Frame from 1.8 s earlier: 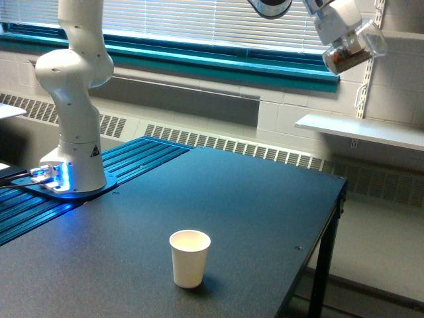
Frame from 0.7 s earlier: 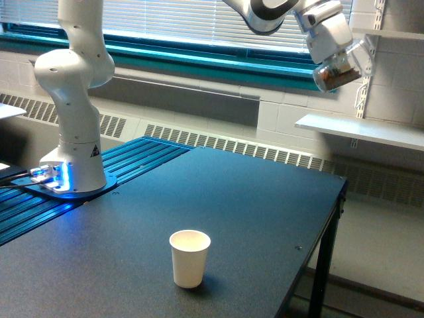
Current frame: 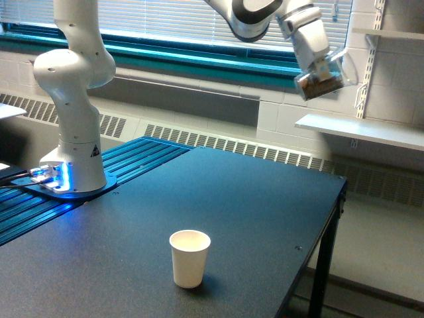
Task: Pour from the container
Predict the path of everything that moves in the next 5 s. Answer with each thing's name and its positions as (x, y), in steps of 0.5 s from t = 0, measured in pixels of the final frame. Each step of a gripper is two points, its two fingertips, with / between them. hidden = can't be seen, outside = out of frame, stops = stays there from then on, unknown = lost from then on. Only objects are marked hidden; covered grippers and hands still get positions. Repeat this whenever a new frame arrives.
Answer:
clear plastic cup: (325, 76) (308, 81) (283, 97) (257, 113) (245, 121) (233, 144) (217, 157) (200, 167) (187, 174) (180, 181) (174, 189)
brown almonds: (321, 88) (299, 95) (274, 109) (249, 124) (238, 134) (224, 154) (210, 165) (192, 174) (181, 180) (176, 186) (171, 194)
gripper: (325, 82)/(324, 82) (304, 89)/(304, 89) (280, 102)/(281, 102) (253, 120)/(254, 120) (242, 130)/(243, 130) (229, 151)/(231, 151) (212, 163)/(215, 163) (192, 173)/(195, 172) (180, 177)/(183, 177) (172, 184)/(175, 184) (167, 191)/(170, 190)

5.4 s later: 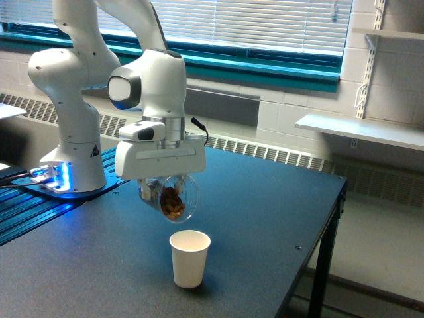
clear plastic cup: (170, 196) (175, 192) (176, 191) (177, 193) (179, 195) (180, 198) (179, 198) (180, 197) (172, 194) (173, 195) (176, 196)
brown almonds: (168, 201) (174, 198) (175, 197) (177, 199) (179, 201) (180, 203) (180, 203) (181, 204) (172, 204) (173, 203) (176, 203)
gripper: (162, 197)/(165, 196) (167, 193)/(170, 193) (168, 192)/(171, 192) (167, 195)/(170, 194) (171, 195)/(174, 194) (172, 197)/(175, 197) (171, 197)/(174, 196) (172, 196)/(175, 195) (163, 193)/(166, 192) (164, 193)/(167, 192) (167, 194)/(170, 193)

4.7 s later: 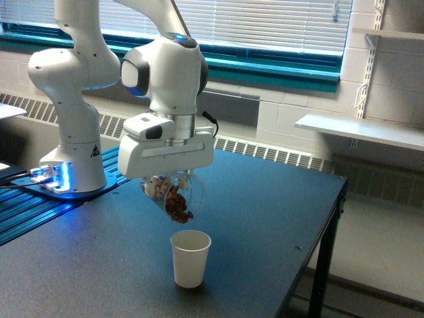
clear plastic cup: (174, 195) (177, 196) (178, 197) (178, 198) (178, 200) (180, 202) stops
brown almonds: (174, 202) (177, 203) (178, 204) (179, 207) (180, 211) (181, 215) (182, 218) (183, 221) (184, 228) (186, 237) (188, 247)
gripper: (165, 193)/(168, 192) (168, 194)/(172, 194) (169, 193)/(172, 193) (169, 195)/(172, 195) (170, 197)/(173, 197) stops

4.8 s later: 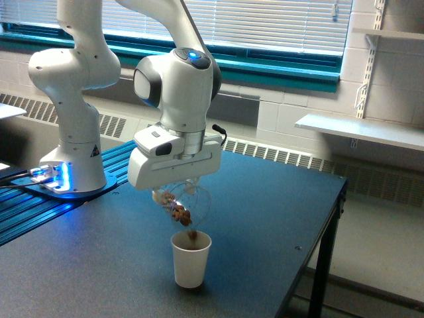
clear plastic cup: (183, 204) (182, 204) (182, 203) (181, 202) (180, 202) (179, 202) (174, 202) (174, 203) (178, 205) (183, 207) (187, 208)
brown almonds: (187, 243) (189, 253) (190, 256) (190, 257) stops
gripper: (172, 198)/(175, 198) (171, 198)/(174, 197) (171, 197)/(174, 196) (170, 197)/(174, 196) (170, 196)/(173, 195) (168, 196)/(171, 195) (162, 196)/(166, 196) (162, 196)/(166, 196) (165, 199)/(169, 198) (170, 202)/(174, 201) (175, 202)/(178, 201)

